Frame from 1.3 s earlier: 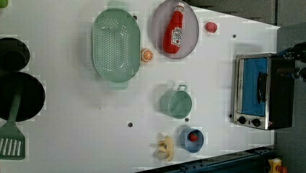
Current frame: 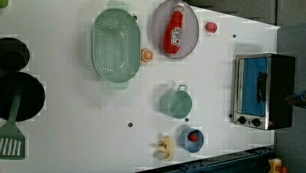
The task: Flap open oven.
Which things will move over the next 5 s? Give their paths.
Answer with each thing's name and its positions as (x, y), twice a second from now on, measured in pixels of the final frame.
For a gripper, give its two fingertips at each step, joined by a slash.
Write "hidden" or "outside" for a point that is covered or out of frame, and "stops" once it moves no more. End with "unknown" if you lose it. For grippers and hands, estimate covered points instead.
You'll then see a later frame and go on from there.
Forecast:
blue oven door with black handle: (254, 87) (254, 87) (254, 87) (254, 87) (254, 87) (254, 87) (254, 87) (252, 87) (245, 86) (235, 86) (231, 85)
robot gripper: (287, 102)/(286, 99) (285, 99)/(284, 96) (282, 96)/(281, 94) (281, 94)/(280, 92) (271, 95)/(271, 93) (265, 95)/(265, 92) (261, 92)/(261, 90) (256, 90)/(256, 88) (242, 88)/(242, 86) (221, 87)/(221, 85) (214, 87)/(214, 85)

